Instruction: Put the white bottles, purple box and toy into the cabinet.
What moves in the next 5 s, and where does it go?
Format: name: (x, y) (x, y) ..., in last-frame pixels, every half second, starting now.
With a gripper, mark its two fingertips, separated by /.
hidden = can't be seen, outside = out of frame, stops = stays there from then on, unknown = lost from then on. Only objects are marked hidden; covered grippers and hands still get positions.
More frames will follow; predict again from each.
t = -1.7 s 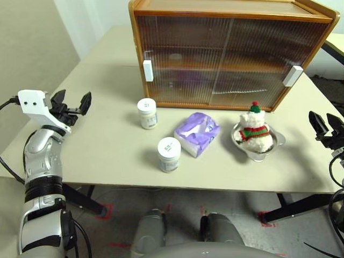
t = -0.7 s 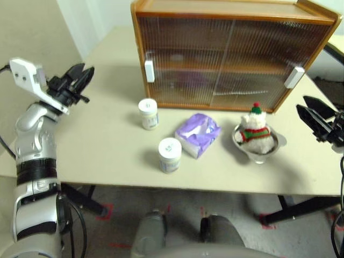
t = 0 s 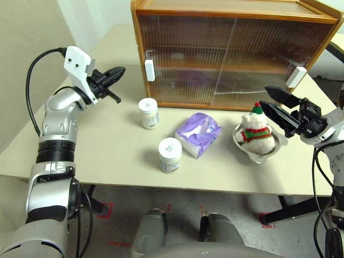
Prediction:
ribbed glass sliding door: (184, 59) (182, 59) (188, 59) (205, 60) (214, 59) (218, 59) (223, 59) (227, 59) (229, 59) (228, 59) (232, 59)
white bottle: (149, 113) (148, 114) (145, 114) (140, 116) (137, 116) (134, 117) (132, 118) (132, 118) (130, 119) (128, 119) (132, 118)
white bottle: (170, 155) (169, 155) (167, 156) (163, 156) (161, 157) (158, 158) stops
purple tissue pack: (198, 134) (196, 134) (194, 134) (190, 134) (187, 134) (185, 134) stops
left gripper: (123, 67)/(125, 69) (134, 66)/(136, 67) (147, 65)/(149, 66) (164, 66)/(166, 67) (171, 64)/(173, 65) (173, 62)/(175, 63) (170, 60)/(172, 61) (180, 56)/(182, 58) (183, 53)/(186, 55) (177, 49)/(180, 53) (118, 73)/(134, 86)
right gripper: (260, 101)/(265, 87) (255, 102)/(261, 85) (253, 102)/(259, 84) (253, 102)/(259, 84) (254, 101)/(262, 84) (256, 102)/(264, 85) (257, 103)/(266, 85) (259, 103)/(268, 86) (259, 104)/(269, 87) (257, 105)/(266, 88) (240, 112)/(245, 94)

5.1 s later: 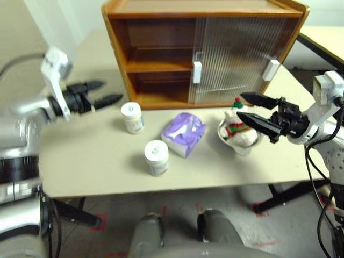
ribbed glass sliding door: (234, 59) (241, 60) (245, 60) (244, 60) (242, 60) (241, 59) (237, 58) (233, 58) (233, 53) (236, 47) (235, 46)
white bottle: (133, 118) (139, 116) (141, 115) (140, 115) (147, 103) (160, 91) (161, 90) (161, 88) (161, 83) (161, 78) (161, 76)
left gripper: (105, 83)/(123, 96) (119, 108)/(134, 119) (130, 117)/(146, 127) (137, 117)/(151, 126) (144, 107)/(158, 115) (156, 97)/(169, 103) (156, 96)/(169, 101) (156, 93)/(169, 98) (156, 89)/(170, 93) (156, 84)/(170, 89) (152, 81)/(172, 85)
right gripper: (236, 113)/(240, 94) (235, 113)/(238, 94) (234, 113)/(237, 95) (234, 115)/(237, 96) (234, 116)/(238, 98) (224, 116)/(231, 98) (219, 115)/(229, 99) (214, 114)/(227, 98) (219, 100)/(234, 87) (226, 87)/(243, 76) (227, 89)/(243, 78)

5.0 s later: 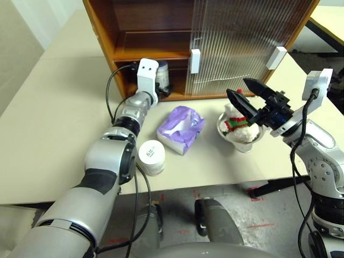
ribbed glass sliding door: (235, 46) (233, 45) (233, 45) (232, 47) (233, 48) (233, 50) (229, 51) (223, 51) (227, 53) (239, 55) (246, 57)
white bottle: (161, 76) (162, 77) (164, 77) (164, 77) (164, 77) (165, 78) (169, 79) (168, 80) (172, 80) (183, 80) (188, 81)
white bottle: (152, 157) (152, 157) (152, 157) (152, 157) (153, 156) (154, 156) (152, 157) (149, 158) (151, 157) (159, 155) (164, 154)
purple tissue pack: (180, 130) (179, 130) (179, 130) (179, 130) (180, 130) (180, 130) (178, 131) (175, 132) (177, 132) (186, 131) (190, 132)
left gripper: (152, 81)/(172, 85) (150, 85)/(172, 89) (148, 87)/(170, 92) (154, 89)/(165, 92) (157, 85)/(160, 87) (155, 81)/(158, 82) (160, 79)/(163, 80) (156, 80)/(159, 82) (144, 91)/(149, 97) (136, 126)/(139, 144) (143, 146)/(144, 170)
right gripper: (227, 89)/(243, 78) (224, 85)/(240, 75) (222, 84)/(238, 72) (222, 84)/(237, 71) (222, 84)/(237, 71) (222, 85)/(237, 72) (224, 87)/(239, 74) (225, 91)/(241, 77) (228, 114)/(237, 96) (227, 144)/(227, 119) (224, 155)/(220, 128)

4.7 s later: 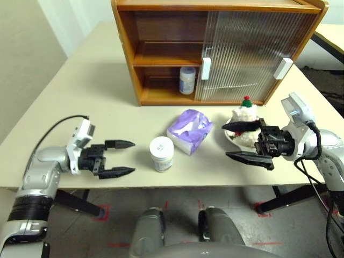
ribbed glass sliding door: (245, 56) (246, 58) (248, 59) (247, 59) (244, 58) (240, 57) (239, 54) (243, 49) stops
white bottle: (162, 154) (164, 153) (166, 153) (165, 134) (161, 103) (161, 91) (157, 85) (155, 78) (157, 78) (159, 77) (160, 80)
left gripper: (135, 144)/(135, 169) (148, 147)/(150, 170) (161, 151)/(164, 171) (161, 134)/(167, 151) (156, 106)/(167, 119) (154, 96)/(168, 104) (150, 92)/(164, 97) (149, 86)/(162, 91) (147, 87)/(163, 93) (146, 89)/(164, 96) (153, 103)/(168, 107)
right gripper: (225, 154)/(221, 127) (223, 155)/(219, 129) (220, 157)/(218, 131) (217, 149)/(218, 125) (212, 134)/(219, 114) (211, 126)/(222, 109) (214, 123)/(227, 106) (214, 116)/(230, 101) (213, 113)/(228, 98) (212, 111)/(226, 96) (214, 110)/(227, 94)

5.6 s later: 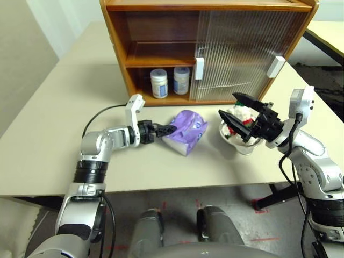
purple tissue pack: (185, 132) (186, 133) (183, 133) (183, 135) (182, 136) (182, 136) (182, 136) (181, 129) (175, 95) (168, 61) (167, 41)
left gripper: (172, 132)/(177, 128) (172, 125)/(174, 122) (169, 127)/(171, 125) (172, 131)/(174, 129) (170, 131)/(172, 130) (169, 127)/(171, 125) (172, 133)/(176, 131) (173, 130)/(177, 128) (165, 99)/(167, 97) (156, 68)/(158, 66) (156, 48)/(158, 45)
right gripper: (219, 111)/(233, 94) (219, 110)/(233, 94) (219, 111)/(232, 95) (218, 119)/(230, 100) (217, 127)/(227, 107) (217, 131)/(226, 111) (216, 134)/(226, 114) (214, 133)/(224, 113) (212, 123)/(222, 103) (209, 112)/(220, 93) (207, 114)/(218, 95)

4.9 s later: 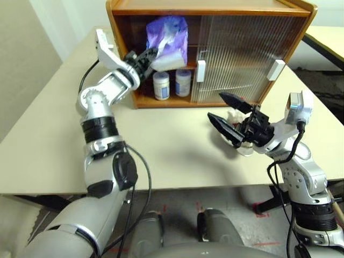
ribbed glass sliding door: (239, 58) (239, 58) (235, 57) (238, 58) (236, 58) (236, 58) (234, 58) (230, 58) (225, 57) (220, 58) (204, 58)
white bottle: (183, 83) (183, 83) (181, 82) (183, 83) (181, 83) (182, 83) (180, 83) (176, 83) (173, 83) stops
white bottle: (162, 85) (162, 85) (159, 85) (161, 85) (160, 86) (160, 85) (159, 86) (155, 86) (152, 87) stops
purple tissue pack: (167, 44) (166, 32) (164, 46) (167, 46) (165, 46) (164, 44) (162, 46) (158, 46) (154, 47) (152, 47) (151, 48)
left gripper: (156, 51)/(157, 48) (158, 35)/(160, 33) (156, 35)/(157, 28) (160, 71)/(163, 61) (166, 59)/(169, 60) (167, 48)/(169, 49) (191, 63)/(193, 65) (213, 69)/(215, 71) (202, 63)/(204, 65) (192, 62)/(195, 64) (176, 60)/(178, 62)
right gripper: (207, 113)/(219, 94) (206, 119)/(217, 100) (205, 121)/(217, 101) (205, 123)/(216, 102) (204, 127)/(216, 106) (205, 128)/(216, 108) (227, 111)/(240, 96) (234, 120)/(246, 105) (235, 121)/(248, 106) (235, 119)/(248, 103) (235, 117)/(247, 102)

